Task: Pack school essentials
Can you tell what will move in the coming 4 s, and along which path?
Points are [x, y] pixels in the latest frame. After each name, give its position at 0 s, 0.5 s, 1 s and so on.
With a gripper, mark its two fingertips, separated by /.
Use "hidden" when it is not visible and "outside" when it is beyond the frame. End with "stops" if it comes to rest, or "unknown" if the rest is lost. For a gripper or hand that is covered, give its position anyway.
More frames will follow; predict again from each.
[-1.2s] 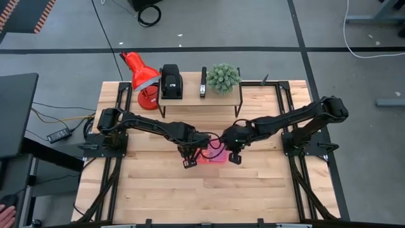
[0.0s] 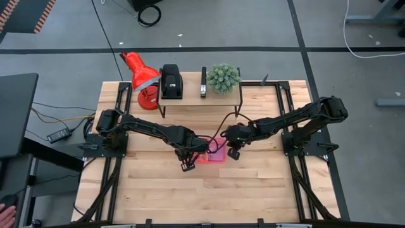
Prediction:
robot's left gripper: [184, 156]/[185, 156] [190, 151]/[190, 151] [181, 144]/[181, 144] [165, 139]/[165, 139] [156, 137]/[156, 137] [155, 134]/[155, 134] [154, 130]/[155, 131] stops
robot's right gripper: [227, 144]/[227, 144] [230, 144]/[230, 144] [251, 129]/[251, 129] [263, 117]/[263, 117] [256, 123]/[256, 123] [253, 126]/[253, 126] [250, 132]/[250, 132] stops

